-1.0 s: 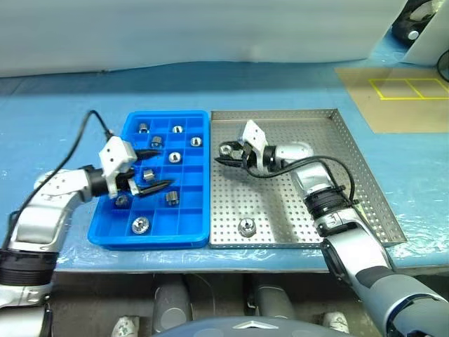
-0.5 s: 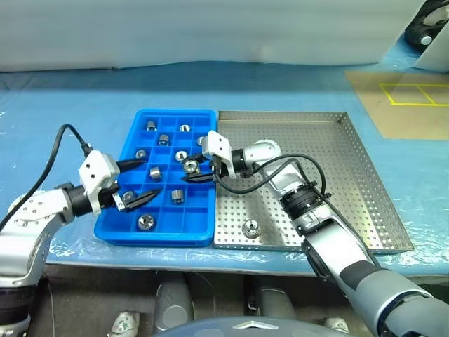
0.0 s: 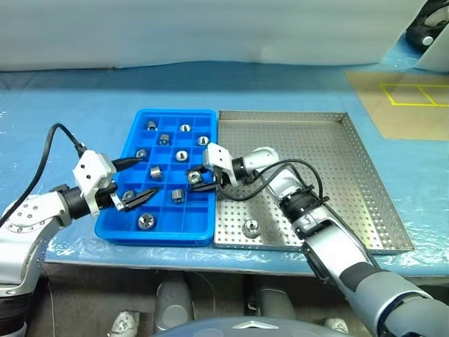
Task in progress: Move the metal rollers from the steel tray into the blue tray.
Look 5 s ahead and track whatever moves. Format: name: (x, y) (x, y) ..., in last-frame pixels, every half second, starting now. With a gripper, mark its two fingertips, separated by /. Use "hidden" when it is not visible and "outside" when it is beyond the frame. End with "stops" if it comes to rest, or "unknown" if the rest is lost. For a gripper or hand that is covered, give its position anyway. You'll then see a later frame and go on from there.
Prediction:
metal roller: (194, 178) (197, 175) (201, 176) (196, 174) hidden hidden hidden (185, 176) (189, 175) stops
metal roller: (251, 228) (252, 228) (252, 228) (249, 227) (239, 225) (238, 225) (238, 225) (242, 226) (246, 227) (245, 221) (244, 213)
left gripper: (143, 159)/(160, 187) (147, 160)/(163, 188) (151, 159)/(168, 187) (203, 149)/(215, 177) (234, 177)/(236, 210) (225, 176)/(229, 209) (216, 175)/(223, 207) (205, 168)/(214, 201) (200, 168)/(209, 201) stops
right gripper: (185, 172)/(187, 190) (190, 160)/(188, 182) (194, 149)/(192, 176) (252, 140)/(243, 164) (283, 171)/(275, 197) (267, 178)/(260, 206) (252, 186)/(244, 215) (238, 198)/(235, 226) (240, 206)/(239, 234) (240, 208)/(240, 231) (236, 208)/(238, 223)

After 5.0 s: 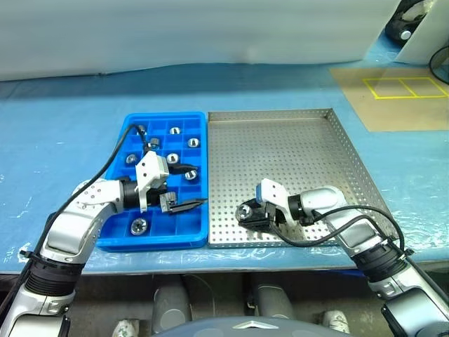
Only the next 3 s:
metal roller: (191, 174) (196, 173) (202, 172) (208, 172) (209, 173) (200, 174) (188, 176)
metal roller: (244, 213) (219, 206) (194, 199) (203, 211) (205, 219) (195, 220) (186, 223)
left gripper: (199, 168)/(208, 200) (179, 177)/(190, 210) (159, 186)/(173, 219) (158, 192)/(176, 227) (167, 174)/(180, 209) (185, 160)/(196, 190) (203, 153)/(211, 181)
right gripper: (236, 208)/(238, 223) (212, 200)/(214, 217) (187, 193)/(191, 211) (196, 202)/(201, 223) (207, 173)/(211, 197) (241, 152)/(235, 173) (270, 145)/(256, 163)

